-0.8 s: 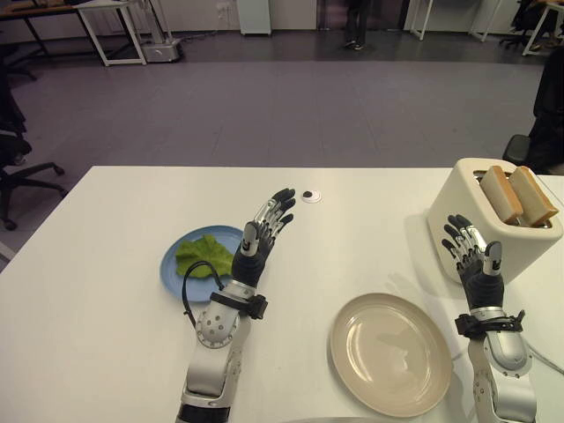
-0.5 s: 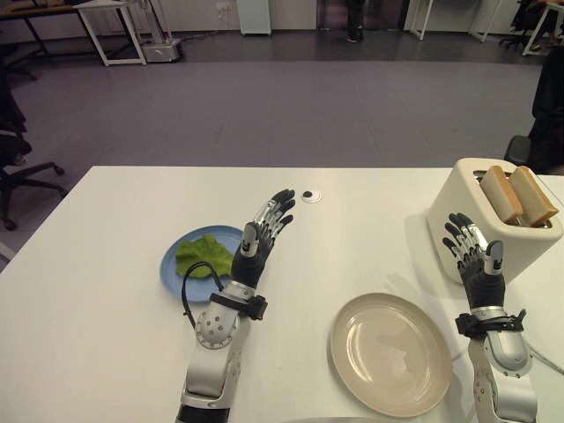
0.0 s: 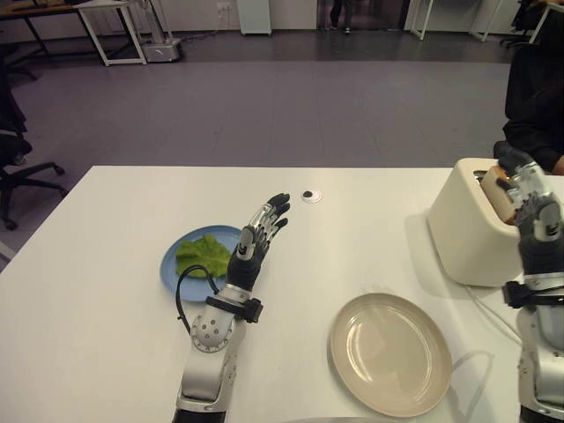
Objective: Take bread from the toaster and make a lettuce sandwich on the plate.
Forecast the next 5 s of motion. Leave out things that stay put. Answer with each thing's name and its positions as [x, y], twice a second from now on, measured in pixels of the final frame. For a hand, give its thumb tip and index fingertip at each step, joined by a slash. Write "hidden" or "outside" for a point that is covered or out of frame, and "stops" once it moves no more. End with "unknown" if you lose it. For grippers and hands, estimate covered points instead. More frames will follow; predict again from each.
bread slice: [530, 200] [530, 200] [496, 219] [463, 239] [419, 289] [386, 347] stops
green lettuce leaf: [207, 258] [207, 258] [207, 258] [207, 258] [207, 258] [207, 258] [208, 257] [224, 247] [360, 316] [409, 352] [397, 350]
blue plate: [207, 263] [207, 263] [207, 263] [207, 263] [207, 263] [207, 263] [205, 259] [196, 251] stops
left robot hand: [247, 229]/[284, 194] [244, 229]/[281, 193] [242, 229]/[280, 193] [241, 230]/[278, 192] [226, 225]/[259, 189] [208, 238]/[220, 204] [204, 278]/[194, 241] [210, 238]/[211, 231] [349, 294]/[356, 283] [403, 369]/[423, 313] [395, 345]/[408, 278]
right robot hand: [551, 205]/[509, 150] [531, 203]/[560, 180] [510, 215]/[519, 189] [489, 228]/[478, 198] [451, 273]/[429, 242] [440, 300]/[408, 266] [502, 232]/[441, 192] [509, 226]/[445, 191] [501, 209]/[468, 179] [502, 189]/[514, 152] [490, 214]/[534, 183]

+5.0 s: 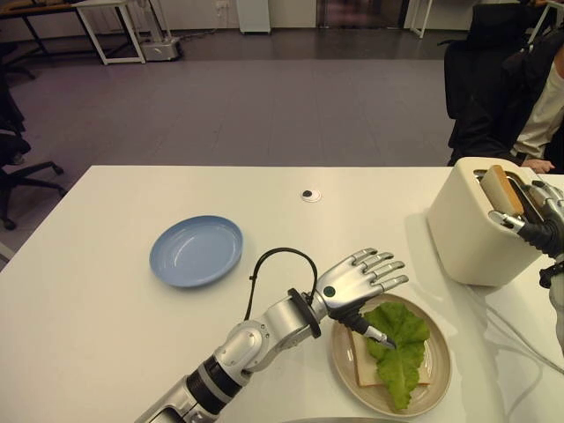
bread slice: [388, 350] [388, 350] [388, 351] [389, 352] [390, 354] [390, 357] [391, 360] [375, 321] [357, 262] [366, 240] [366, 240]
bread slice: [500, 198] [503, 191] [464, 243] [424, 296] [392, 338] [391, 340] [391, 342] [374, 306] [354, 251] [362, 229] [362, 229]
green lettuce leaf: [397, 350] [397, 350] [398, 352] [399, 355] [399, 358] [400, 361] [401, 364] [386, 321] [368, 259] [375, 239] [375, 239]
beige plate: [391, 354] [391, 354] [392, 356] [392, 357] [392, 358] [393, 361] [393, 363] [378, 322] [360, 261] [368, 240] [368, 240]
left robot hand: [395, 345]/[408, 278] [383, 323]/[389, 256] [376, 357]/[399, 288] [369, 390]/[409, 321] [360, 415]/[411, 350] [340, 408]/[381, 361] [319, 400]/[350, 373] [321, 363]/[340, 346] [336, 304]/[340, 289] [317, 239]/[323, 218] [226, 212]/[261, 173]
right robot hand: [490, 214]/[534, 183] [505, 207]/[531, 167] [471, 246]/[479, 209] [438, 285]/[426, 251] [415, 317]/[389, 287] [434, 324]/[414, 298] [453, 330]/[440, 309] [433, 328]/[424, 308] [395, 305]/[391, 288] [420, 238]/[412, 221] [519, 224]/[476, 190]

